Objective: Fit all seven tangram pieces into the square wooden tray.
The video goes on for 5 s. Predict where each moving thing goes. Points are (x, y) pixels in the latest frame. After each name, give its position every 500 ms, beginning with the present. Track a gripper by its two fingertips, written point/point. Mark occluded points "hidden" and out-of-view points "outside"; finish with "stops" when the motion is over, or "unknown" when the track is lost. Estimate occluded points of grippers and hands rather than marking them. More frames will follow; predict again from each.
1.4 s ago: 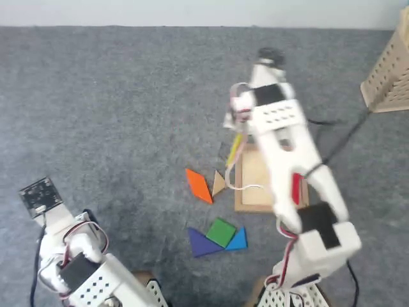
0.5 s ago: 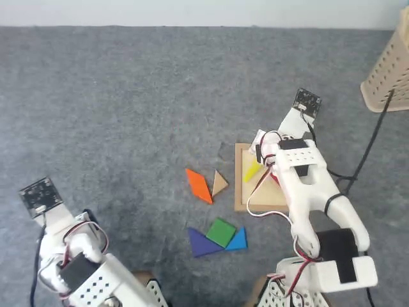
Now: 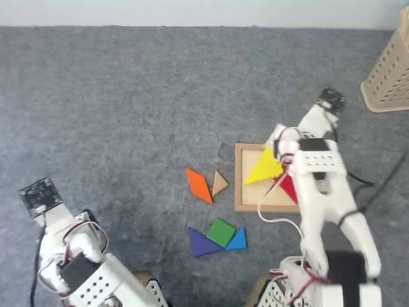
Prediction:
yellow large triangle: (265, 168) (266, 170) (267, 173) (267, 174) (267, 173) (265, 174) (265, 175) (270, 176) (265, 174) (269, 170) (270, 165)
right gripper: (280, 156)/(290, 162) (273, 162)/(283, 164) (267, 168)/(276, 165) (269, 166)/(279, 163) (280, 158)/(290, 157) (276, 165)/(286, 164) (274, 171)/(284, 170) (280, 168)/(290, 169) (275, 167)/(285, 166) (264, 180)/(273, 176) (257, 183)/(266, 178)

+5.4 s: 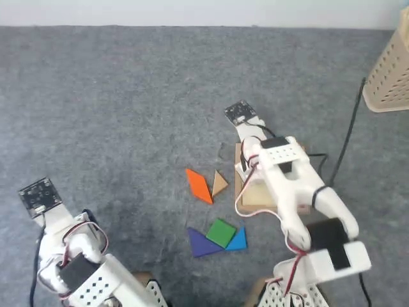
yellow large triangle: (268, 162) (268, 160) (268, 160) (267, 161) (261, 161) (255, 161) stops
red large triangle: (291, 178) (291, 179) (291, 179) (290, 179) (285, 178) (279, 177) stops
square wooden tray: (271, 178) (271, 178) (271, 178) (270, 178) (265, 178) (259, 178) stops
right gripper: (254, 172)/(263, 168) (249, 155)/(258, 151) (292, 160)/(301, 158) (306, 171)/(314, 171) (297, 167)/(305, 165) (283, 157)/(291, 155) (244, 178)/(252, 174) (236, 184)/(245, 180) (227, 189)/(235, 184) (217, 193)/(224, 187) (203, 193)/(214, 185)

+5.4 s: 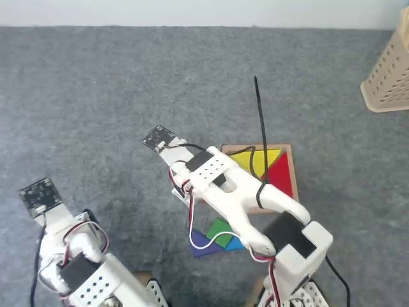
orange parallelogram: hidden hidden (189, 173) hidden hidden hidden hidden (253, 196) (253, 194) (254, 193) (258, 192)
right gripper: (191, 192)/(206, 182) (200, 187)/(212, 179) (215, 178)/(227, 170) (205, 179)/(216, 171) (194, 181)/(205, 172) (191, 183)/(201, 174) (217, 191)/(227, 182) (243, 199)/(253, 191) (254, 202)/(263, 193) stops

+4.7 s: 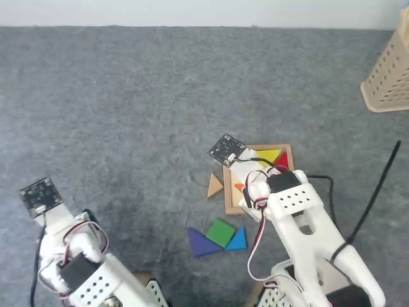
orange parallelogram: (254, 193) (262, 192) (265, 190) (265, 190) (266, 188) (257, 186) (246, 180) (240, 176) hidden hidden (240, 173)
right gripper: (254, 200)/(263, 191) (257, 199)/(267, 190) (263, 194)/(274, 186) (264, 195)/(275, 187) (265, 193)/(275, 185) (254, 187)/(264, 180) (237, 175)/(246, 168) (226, 165)/(235, 159) (236, 188)/(245, 181) (242, 203)/(251, 196) (238, 202)/(246, 195)

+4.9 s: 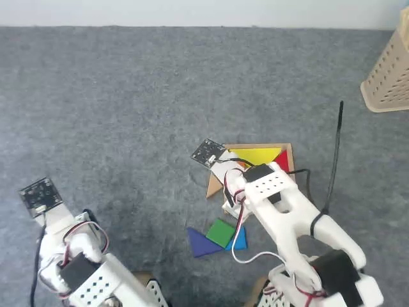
tan small triangle: (214, 185) (214, 185) (214, 185) (214, 186) (214, 186) (214, 189) (213, 195) (213, 201) (213, 202) (212, 207) (210, 213)
right gripper: (240, 205)/(248, 198) (230, 192)/(239, 186) (220, 180)/(230, 174) (211, 176)/(224, 170) (204, 184)/(221, 178) (206, 184)/(220, 180) (206, 184)/(218, 179) (205, 188)/(216, 183) (203, 200)/(215, 193) (201, 200)/(212, 193) (197, 205)/(207, 196)

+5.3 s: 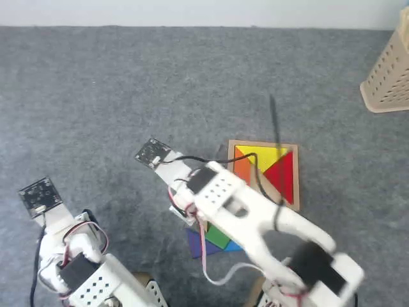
tan small triangle: (208, 218) hidden hidden hidden (214, 205) (213, 205) hidden hidden hidden (218, 215) (222, 222)
green square: (220, 234) (220, 234) (220, 234) (220, 234) (220, 234) (220, 234) (220, 234) (220, 234) (220, 234) (223, 237) (229, 242)
light blue small triangle: (237, 242) (237, 242) (237, 242) (237, 242) (237, 242) (237, 242) (237, 242) (237, 242) (237, 242) (239, 245) (245, 251)
right gripper: (192, 211)/(203, 201) (201, 219)/(214, 208) (200, 218)/(212, 208) (200, 216)/(210, 207) (213, 202)/(222, 195) (236, 186)/(248, 181) (224, 197)/(237, 189) (210, 207)/(223, 198) (209, 207)/(223, 198) (211, 208)/(222, 201) (213, 210)/(222, 203)

